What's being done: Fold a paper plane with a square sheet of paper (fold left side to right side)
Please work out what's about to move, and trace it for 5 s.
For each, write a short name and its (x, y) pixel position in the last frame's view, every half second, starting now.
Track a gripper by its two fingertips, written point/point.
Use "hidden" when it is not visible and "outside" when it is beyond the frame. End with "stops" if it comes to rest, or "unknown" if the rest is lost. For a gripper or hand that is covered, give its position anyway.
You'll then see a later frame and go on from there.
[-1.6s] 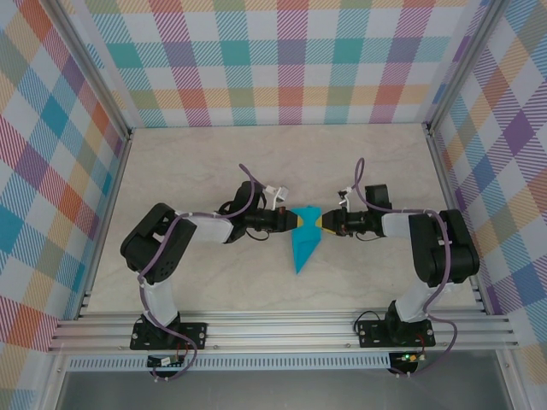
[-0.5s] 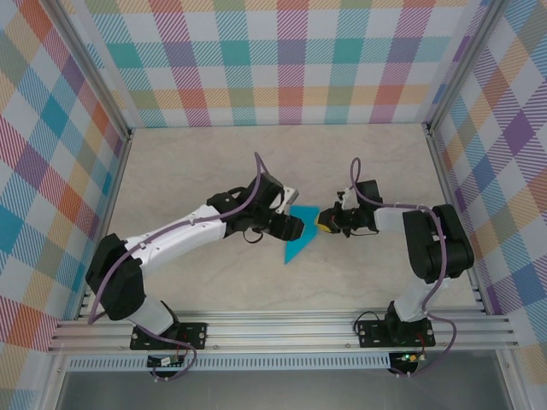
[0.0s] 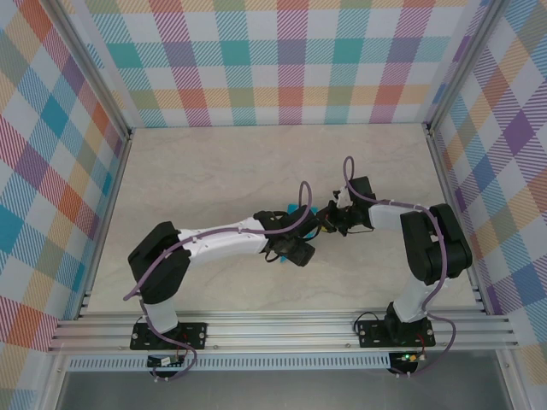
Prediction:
robot's left gripper: (288, 243)/(305, 255) (287, 241)/(302, 252) (288, 243)/(299, 251) (291, 246)/(296, 250) (293, 247)/(297, 250) (298, 246)/(302, 247) (300, 246)/(303, 247) (300, 246)/(304, 247) (299, 246)/(306, 247) (296, 236)/(305, 237) (294, 226)/(301, 227)
robot's right gripper: (312, 223)/(312, 223) (312, 225)/(312, 225) (312, 226)/(312, 226) (311, 225)/(312, 226) (322, 215)/(330, 221) (316, 224)/(324, 229) (305, 231)/(311, 236) (303, 226)/(309, 231) stops

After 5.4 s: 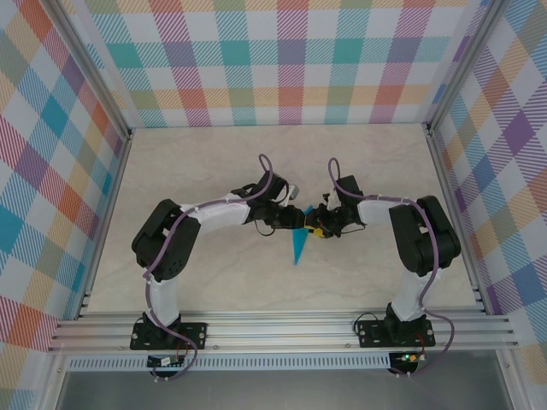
robot's right gripper: (303, 227)/(309, 231) (303, 227)/(309, 231) (303, 227)/(309, 232) (303, 227)/(309, 231) (303, 227)/(309, 231) (303, 227)/(310, 231) (307, 229)/(315, 233) (299, 235)/(304, 239) (290, 238)/(295, 242) (289, 245)/(295, 249) (289, 246)/(294, 250)

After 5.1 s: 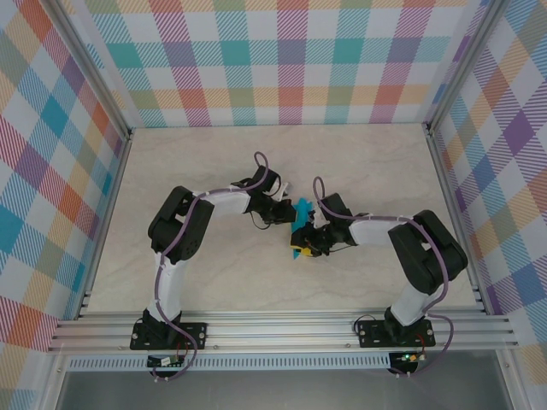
robot's right gripper: (290, 246)/(296, 250) (310, 220)/(319, 225) (302, 199)/(312, 207) (300, 199)/(310, 208) (299, 200)/(310, 210) (299, 200)/(310, 210) (299, 200)/(310, 210) (298, 199)/(310, 210) (306, 189)/(317, 199) (291, 227)/(294, 230) (288, 235)/(292, 239)

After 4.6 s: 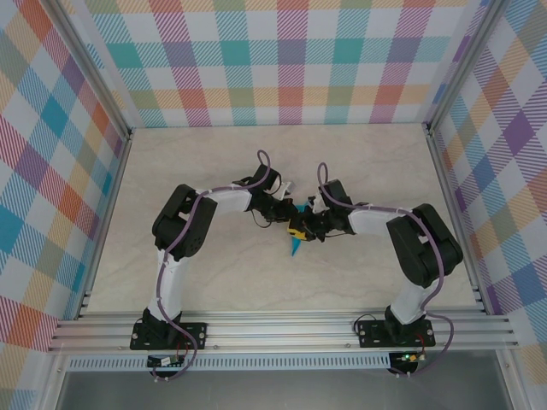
robot's left gripper: (296, 220)/(297, 220) (296, 220)/(297, 220) (296, 220)/(297, 220) (297, 220)/(298, 220) (297, 221)/(298, 221) (297, 221)/(298, 221) (297, 221)/(298, 221) (297, 221)/(298, 221) (297, 221)/(298, 221) (293, 220)/(299, 220) (285, 228)/(294, 228)
robot's right gripper: (288, 229)/(291, 232) (288, 236)/(291, 239) (287, 237)/(291, 240) (293, 233)/(298, 238) (307, 202)/(313, 208) (301, 203)/(306, 207) (300, 203)/(305, 209) (297, 209)/(303, 214) (300, 213)/(306, 218) stops

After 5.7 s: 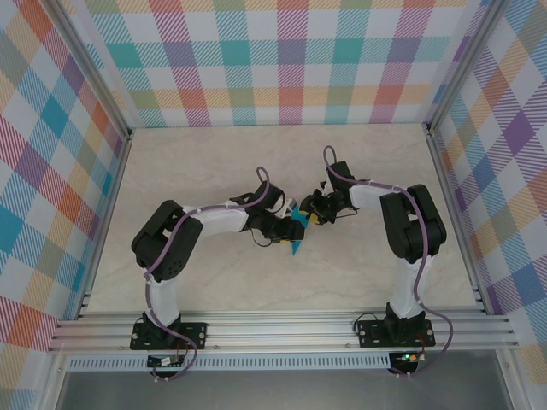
robot's right gripper: (300, 213)/(306, 219) (300, 213)/(306, 219) (300, 213)/(306, 219) (300, 213)/(306, 219) (300, 212)/(308, 218) (311, 215)/(315, 219) (303, 230)/(306, 232) (300, 225)/(302, 227) (300, 226)/(302, 228) (300, 221)/(303, 222) (303, 209)/(306, 211)

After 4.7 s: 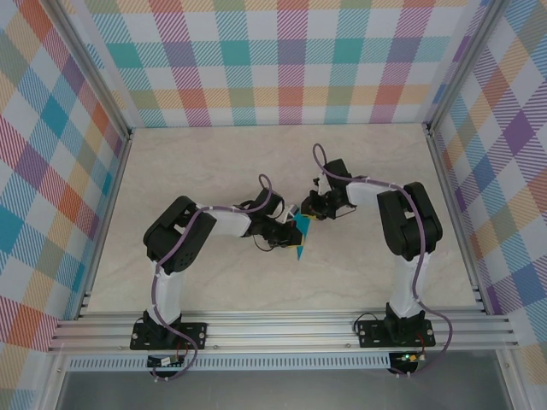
robot's left gripper: (302, 246)/(302, 246) (302, 246)/(302, 246) (302, 246)/(302, 246) (302, 246)/(302, 246) (299, 246)/(301, 246) (287, 250)/(292, 250) (301, 250)/(306, 249) (299, 253)/(304, 253) stops
robot's right gripper: (302, 213)/(305, 215) (308, 200)/(312, 201) (315, 201)/(318, 202) (299, 221)/(302, 223) (299, 222)/(302, 224) (299, 222)/(302, 224) (299, 222)/(302, 224) (300, 222)/(303, 224) (300, 222)/(303, 223) (310, 229)/(310, 229) (299, 242)/(299, 242)

